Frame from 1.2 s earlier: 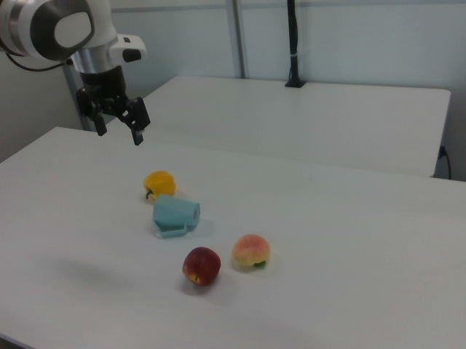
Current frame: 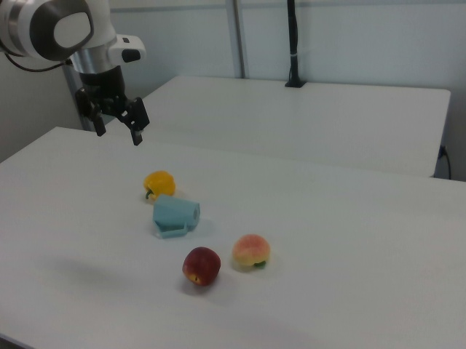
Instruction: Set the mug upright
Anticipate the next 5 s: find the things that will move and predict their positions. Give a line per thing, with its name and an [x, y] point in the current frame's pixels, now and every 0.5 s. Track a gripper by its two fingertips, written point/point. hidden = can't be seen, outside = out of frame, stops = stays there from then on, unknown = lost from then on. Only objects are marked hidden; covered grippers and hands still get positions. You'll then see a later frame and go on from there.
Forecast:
light blue mug: [175, 215] [175, 215] [175, 215] [175, 215] [175, 215] [175, 215] [177, 216] [178, 217] [179, 217] [178, 215] [166, 205]
gripper: [140, 144]/[106, 136] [139, 144]/[105, 136] [139, 146]/[105, 138] [145, 155]/[112, 153] [160, 163]/[134, 170] [166, 182]/[146, 193] [177, 191]/[159, 206] [190, 197]/[174, 216] [193, 203]/[184, 214] [195, 204]/[191, 209] [186, 202]/[184, 204]

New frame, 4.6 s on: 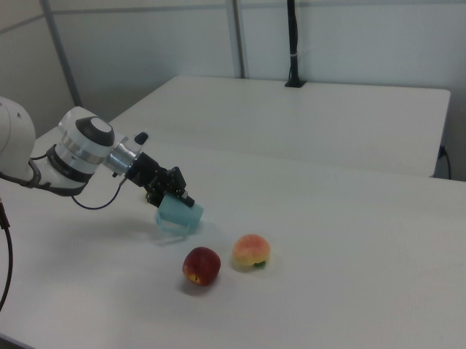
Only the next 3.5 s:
light blue mug: [178, 215] [164, 203] [159, 200] [158, 201] [159, 208] [160, 215] stops
gripper: [195, 204]/[192, 207] [184, 200]/[181, 202] [174, 193]/[171, 194] [180, 206]/[176, 206] [182, 223]/[179, 223] [191, 222]/[166, 222] [184, 187]/[148, 185] [135, 144]/[99, 134]

